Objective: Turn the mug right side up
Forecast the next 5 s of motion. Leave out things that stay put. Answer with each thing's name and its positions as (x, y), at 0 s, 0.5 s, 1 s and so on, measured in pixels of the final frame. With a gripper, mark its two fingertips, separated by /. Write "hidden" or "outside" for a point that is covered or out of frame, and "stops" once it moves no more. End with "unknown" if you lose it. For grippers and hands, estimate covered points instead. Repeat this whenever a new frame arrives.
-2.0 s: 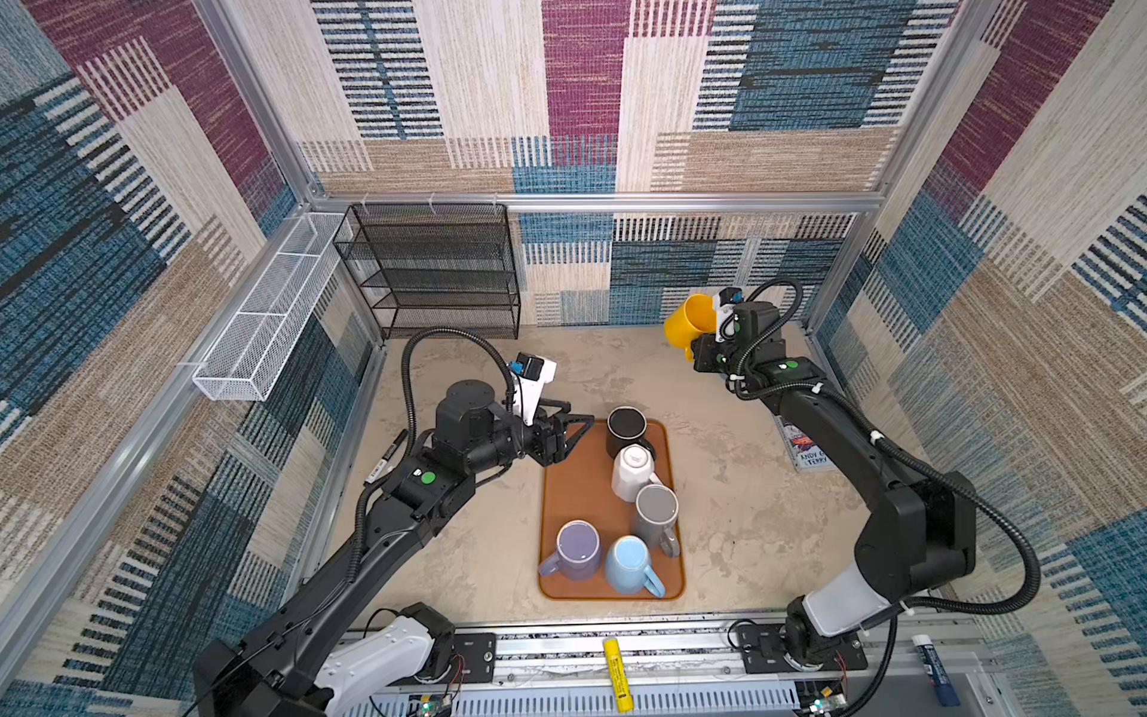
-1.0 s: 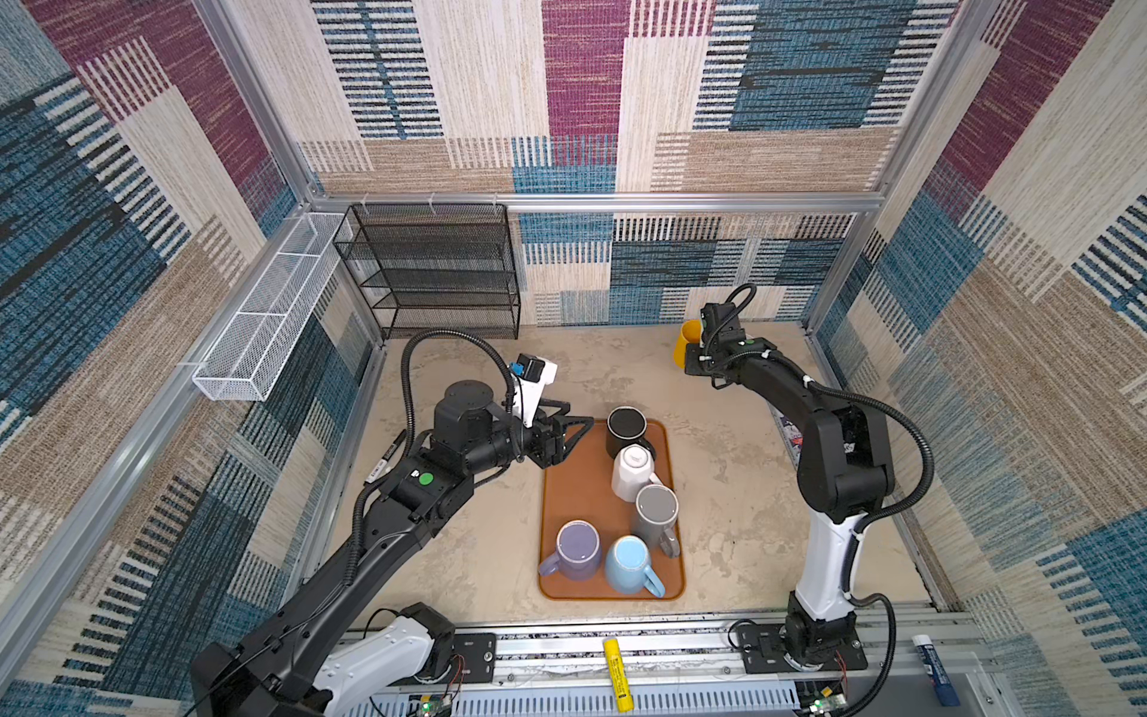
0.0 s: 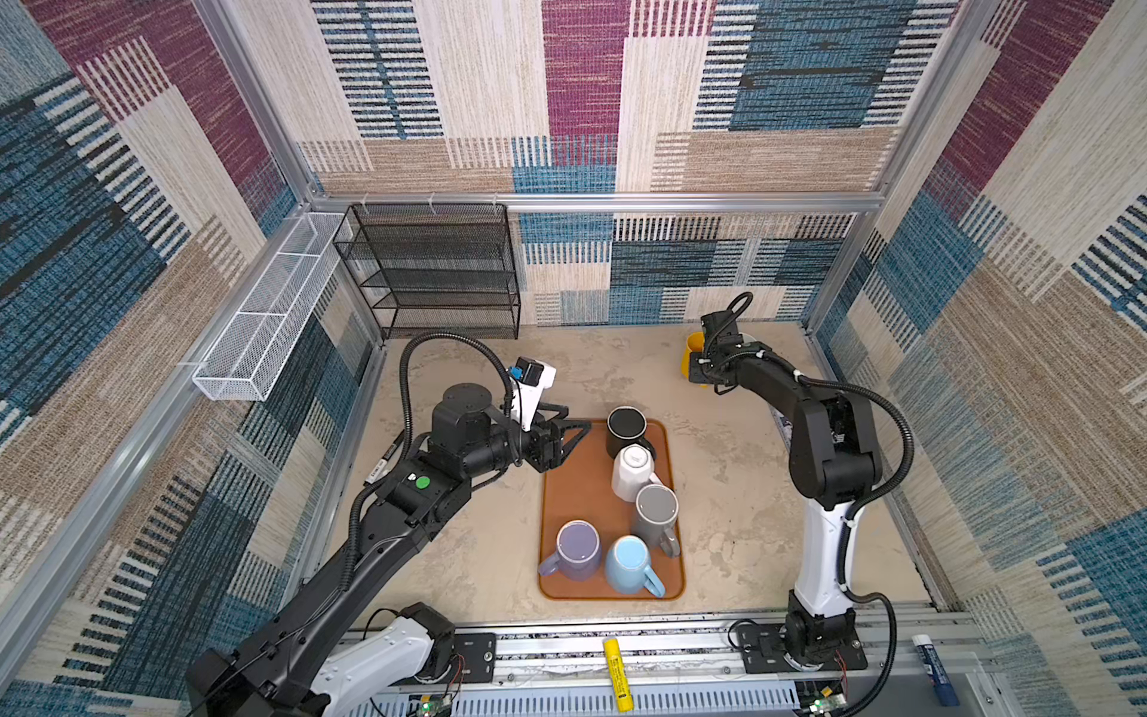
robot's left gripper: (569, 412)/(590, 426) (570, 412)/(590, 426) (571, 413)/(592, 427) (571, 415)/(592, 429) (569, 421)/(590, 434) (553, 453)/(575, 464) (551, 526)/(576, 537) (545, 556)/(574, 568) (549, 558)/(578, 574) (556, 552)/(580, 565) (555, 547)/(576, 558)
robot's right gripper: (702, 370)/(709, 370) (701, 371)/(707, 371) (700, 370)/(710, 371) (699, 359)/(716, 360) (699, 363)/(715, 363) (680, 391)/(694, 391) (678, 394)/(691, 393) (678, 395)/(692, 394) (680, 396)/(695, 395) stops

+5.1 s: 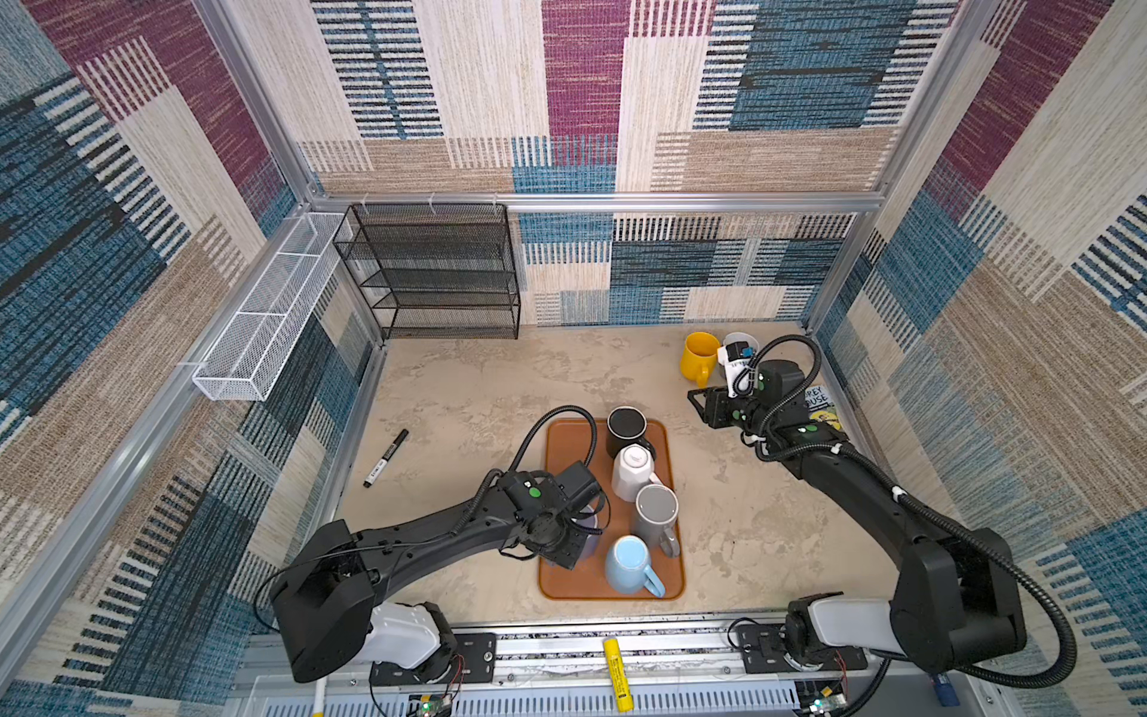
purple mug: (579, 532) hidden hidden hidden hidden hidden hidden hidden hidden (606, 342) (611, 342)
robot's left gripper: (555, 546)/(576, 556) (559, 534)/(579, 543) (558, 531)/(575, 541) (558, 529)/(573, 537) (557, 528)/(569, 534) (559, 528)/(564, 531) (561, 524)/(566, 527) (563, 493)/(568, 495) (561, 433)/(566, 435) (583, 385)/(588, 387) (600, 366)/(604, 369)
robot's right gripper: (689, 394)/(704, 393) (695, 399)/(711, 397) (697, 400)/(713, 398) (698, 401)/(714, 399) (699, 400)/(715, 398) (695, 405)/(711, 403) (693, 407)/(709, 405) (688, 411)/(702, 409) (676, 416)/(687, 413) (663, 409)/(670, 401) (651, 388)/(654, 375)

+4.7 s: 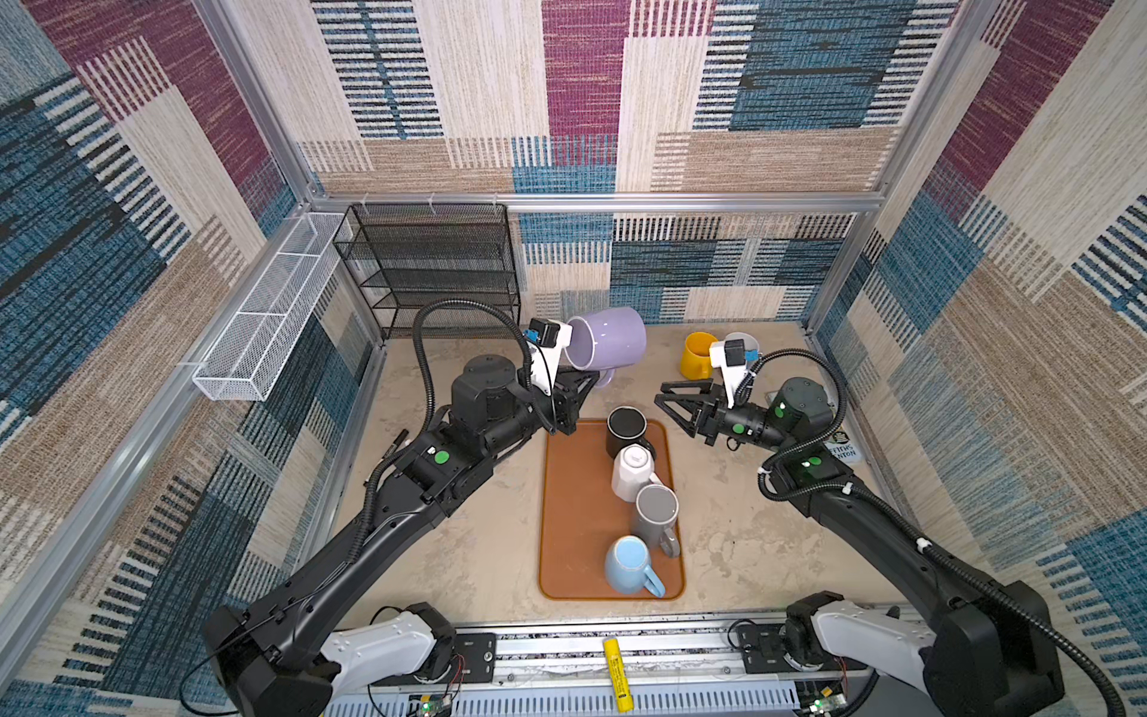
purple mug: (606, 342) (614, 341) (624, 341) (632, 343) (636, 344) (635, 339) (631, 336) (630, 328) (632, 316) (634, 304) (641, 313)
robot's left gripper: (592, 371)/(597, 374) (602, 368)/(607, 371) (617, 374)/(621, 377) (630, 379)/(633, 383) (631, 379)/(633, 382) (632, 376)/(635, 381) (629, 376)/(632, 380) (620, 376)/(635, 393) (605, 383)/(623, 398) (585, 390)/(605, 404) (573, 393)/(594, 407)
robot's right gripper: (657, 397)/(662, 387) (646, 385)/(647, 370) (644, 383)/(644, 366) (640, 381)/(639, 368) (638, 382)/(637, 373) (637, 374)/(635, 368) (635, 372)/(633, 367) (635, 366)/(634, 362) (637, 353)/(638, 349) (640, 331)/(644, 328) (647, 340)/(653, 339)

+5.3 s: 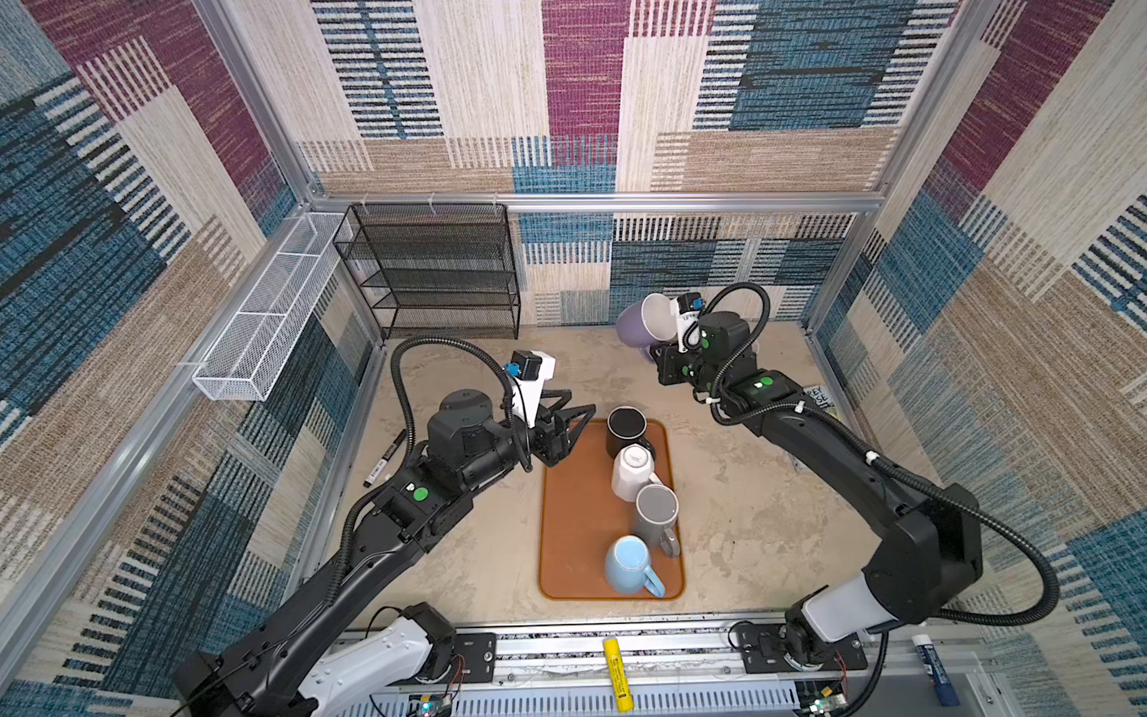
purple mug: (645, 323) (652, 339) (661, 343) (665, 344) (665, 351) stops
robot's right gripper: (652, 348)/(659, 347) (661, 363)/(668, 362) (670, 366)/(677, 366) (671, 362)/(678, 361) (669, 371)/(675, 371) stops

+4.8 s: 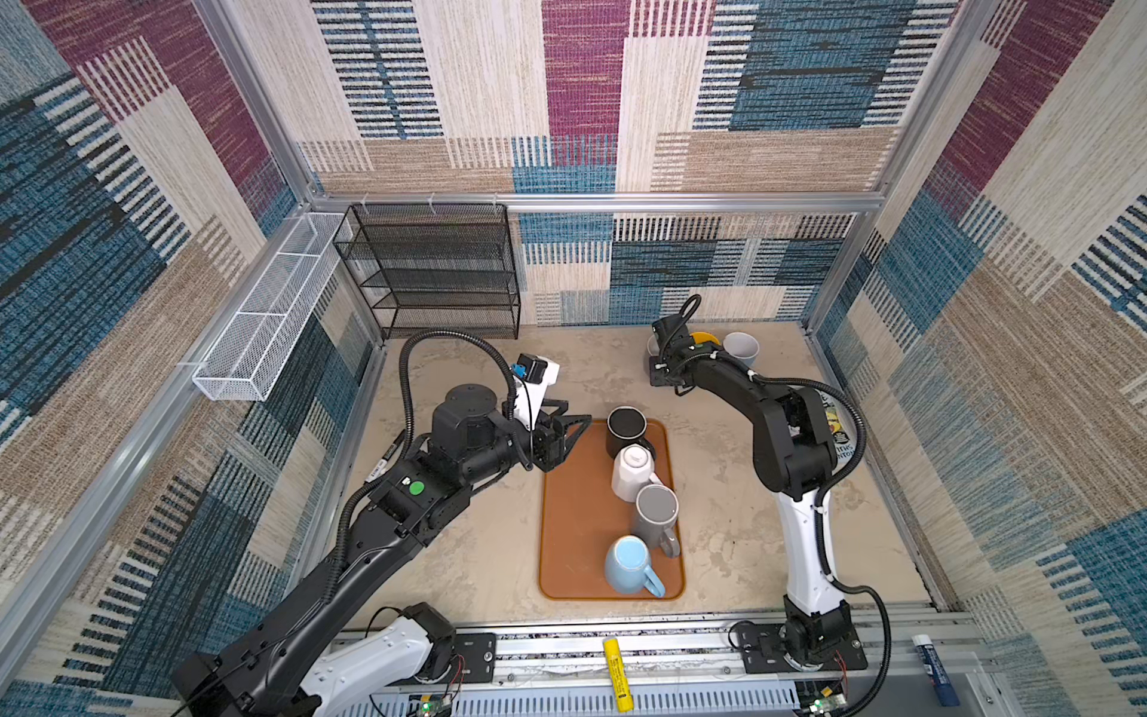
robot's left gripper: (569, 405)/(590, 419) (567, 407)/(588, 421) (567, 409)/(588, 422) (567, 415)/(587, 428) (569, 429)/(589, 442) (580, 426)/(599, 438) (578, 420)/(598, 431) stops
robot's right gripper: (665, 373)/(671, 373) (661, 373)/(669, 372) (656, 371)/(673, 370) (659, 360)/(678, 359) (666, 379)/(684, 375) (661, 433)/(674, 423) (653, 482)/(665, 471) (669, 519)/(687, 512) (669, 547)/(689, 541) (663, 545)/(684, 539) (662, 540)/(678, 534)

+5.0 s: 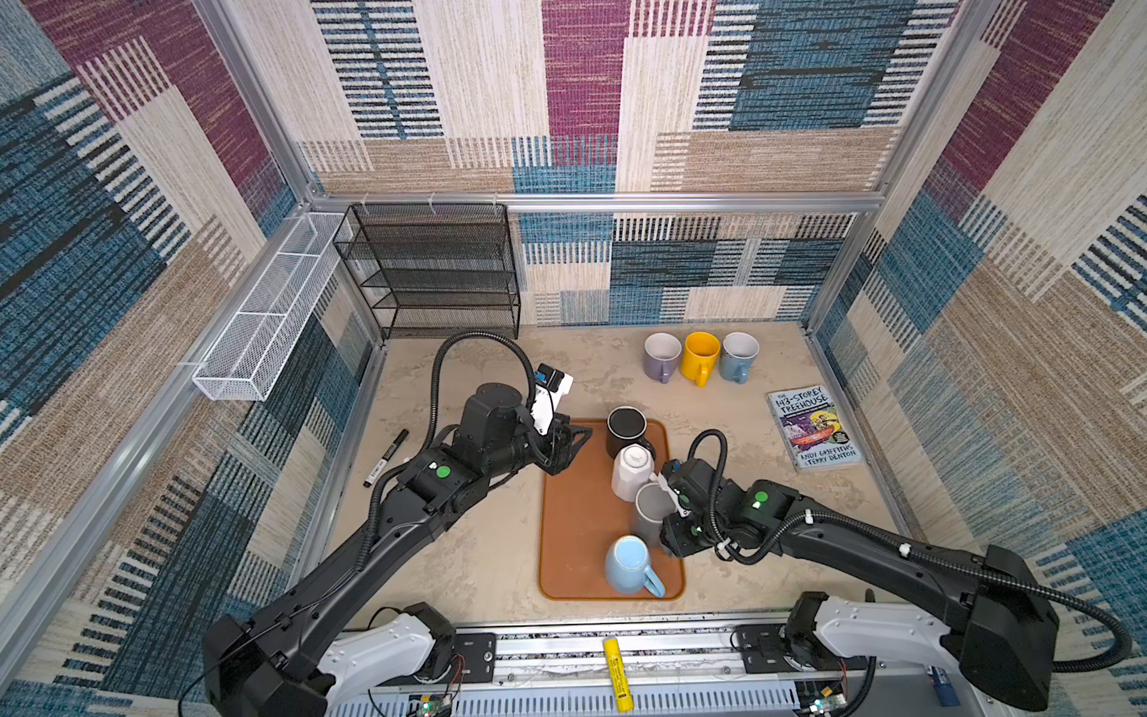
grey mug: (656, 516) (656, 514) (656, 512) (658, 509) (660, 509) (660, 507) (654, 496) (646, 478) (641, 443) (634, 390) (623, 354)
robot's right gripper: (662, 540)/(678, 534) (662, 539)/(674, 535) (664, 538)/(672, 534) (666, 534)/(672, 532) (669, 535)/(676, 532) (670, 532)/(677, 529) (666, 524)/(672, 520) (657, 502)/(663, 499) (646, 476)/(652, 473) (637, 414)/(643, 411) (628, 377)/(632, 375)

